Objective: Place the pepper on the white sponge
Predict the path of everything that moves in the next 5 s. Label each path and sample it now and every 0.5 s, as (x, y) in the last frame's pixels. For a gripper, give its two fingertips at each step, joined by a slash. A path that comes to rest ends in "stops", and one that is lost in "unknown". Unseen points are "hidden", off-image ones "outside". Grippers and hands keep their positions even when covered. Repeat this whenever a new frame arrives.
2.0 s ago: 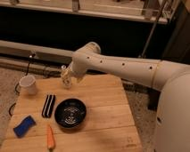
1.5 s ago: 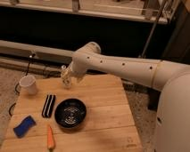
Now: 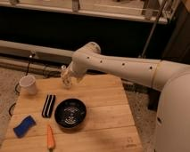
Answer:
robot's right gripper: (65, 78)/(79, 82) (56, 92)/(72, 91) (53, 113)/(69, 105) (39, 127)/(56, 116) (37, 129)/(54, 120) (39, 129)/(55, 120) (41, 132)/(57, 123) (42, 135)/(57, 126) (45, 133)/(55, 128) stops

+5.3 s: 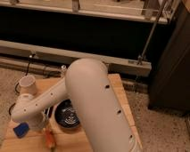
orange toy carrot: (50, 138) (45, 132) (33, 127) (29, 126) (26, 126) (33, 124) (37, 124) stops
robot's right gripper: (44, 134)/(52, 128) (39, 126)/(48, 121) (26, 121)/(36, 115) (17, 119)/(27, 114) (13, 122)/(29, 113) (13, 125)/(34, 113) (12, 127)/(34, 113) (15, 125)/(37, 111) (19, 126)/(40, 111) (25, 127)/(40, 114) (27, 127)/(39, 116)

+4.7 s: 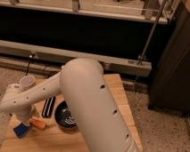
orange toy carrot: (37, 124) (37, 124) (38, 124) (37, 124) (36, 124) (30, 124) (25, 126) stops
robot's right gripper: (27, 126)/(39, 115) (27, 128)/(39, 117) (28, 129)/(40, 117) (30, 127)/(38, 119) (33, 123)/(34, 121) (25, 123)/(27, 121) (20, 125)/(22, 123) (22, 126)/(24, 124) (17, 132)/(29, 118) (15, 134)/(31, 114) (9, 133)/(28, 113)

